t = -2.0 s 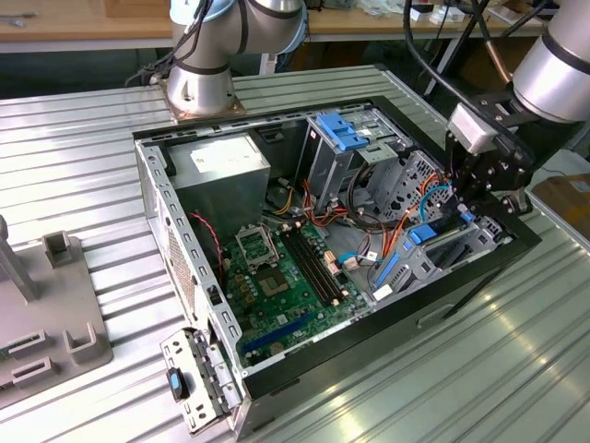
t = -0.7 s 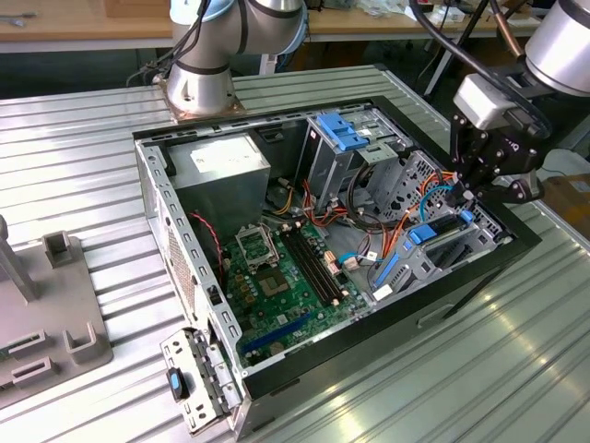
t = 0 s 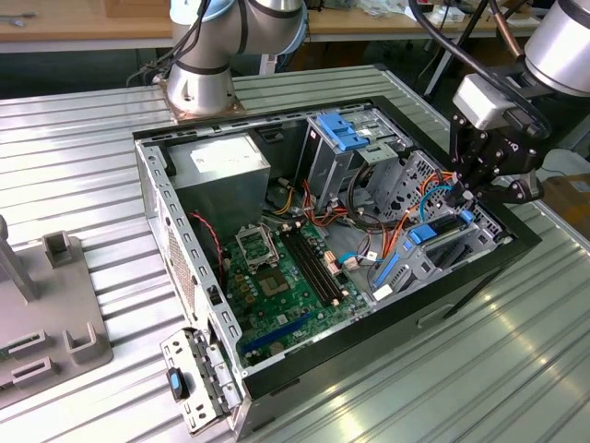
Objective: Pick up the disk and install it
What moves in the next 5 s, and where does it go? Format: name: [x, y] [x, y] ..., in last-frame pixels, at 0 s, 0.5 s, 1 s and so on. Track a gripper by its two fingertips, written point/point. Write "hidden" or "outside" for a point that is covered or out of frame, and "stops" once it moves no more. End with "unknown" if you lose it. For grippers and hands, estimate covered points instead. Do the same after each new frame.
gripper: [457, 201]/[457, 201] [457, 201]/[457, 201] [464, 198]/[464, 199] [476, 192]/[476, 193] [482, 189]/[482, 189] [489, 183]/[490, 184] [489, 182]/[489, 182] [487, 182]/[488, 182] [485, 182]/[485, 182] stops

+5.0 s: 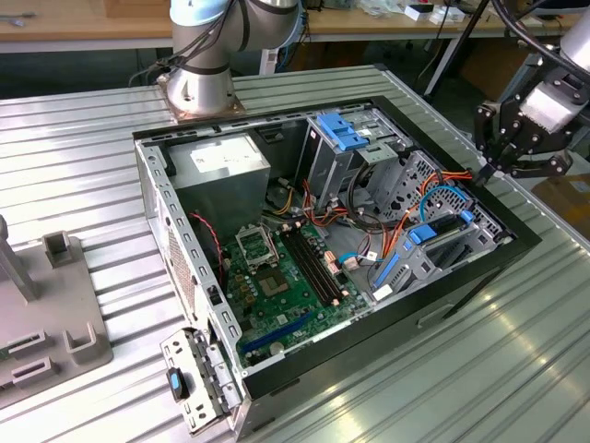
gripper: [483, 179]/[483, 179] [482, 178]/[482, 178] [475, 171]/[476, 171] [477, 170]/[478, 170] [478, 170]/[478, 170] [478, 170]/[478, 170] [473, 167]/[482, 173] stops

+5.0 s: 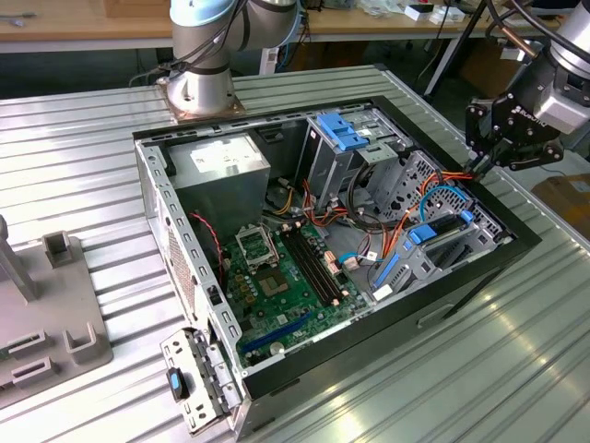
gripper: [471, 170]/[480, 174] [469, 168]/[483, 176] [466, 166]/[487, 177] [466, 166]/[487, 177] [466, 166]/[487, 177] [466, 166]/[487, 178] [468, 169]/[489, 181] [468, 176]/[491, 188] [469, 181]/[492, 194] [468, 187]/[491, 199] [469, 187]/[492, 201]

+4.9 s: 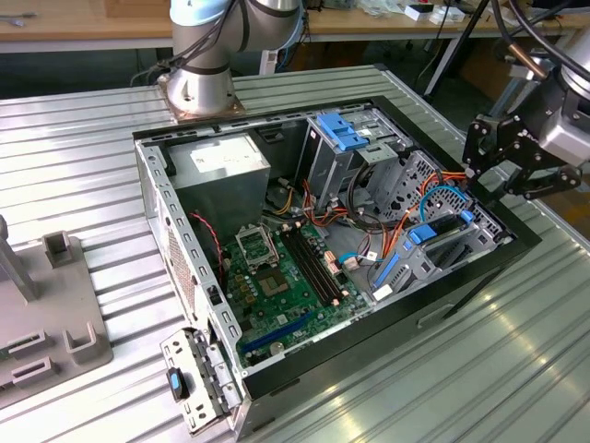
gripper: [469, 187]/[492, 200] [470, 188]/[493, 202] [470, 191]/[493, 206] [469, 192]/[491, 207] [468, 193]/[490, 208] [472, 196]/[484, 205] [473, 197]/[485, 205] [474, 197]/[486, 207] [476, 198]/[484, 206] [478, 201]/[482, 204] [469, 203]/[473, 206]

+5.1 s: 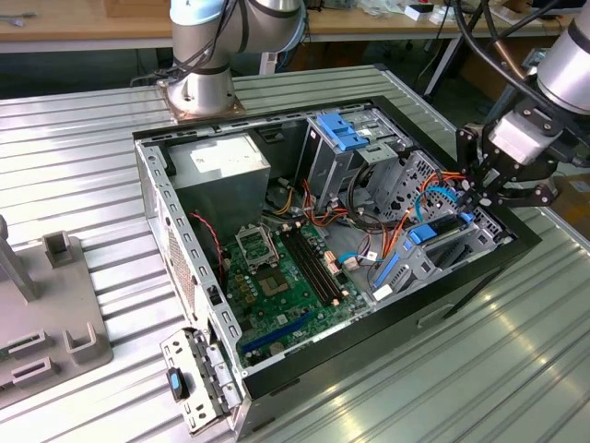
gripper: [468, 203]/[472, 206] [461, 203]/[465, 207] [461, 205]/[465, 208] [458, 207]/[462, 210] [460, 206]/[464, 209] [462, 207]/[466, 210] [461, 208]/[464, 211] [463, 207]/[466, 210] [459, 209]/[463, 212] [456, 208]/[460, 211] [454, 209]/[458, 212]

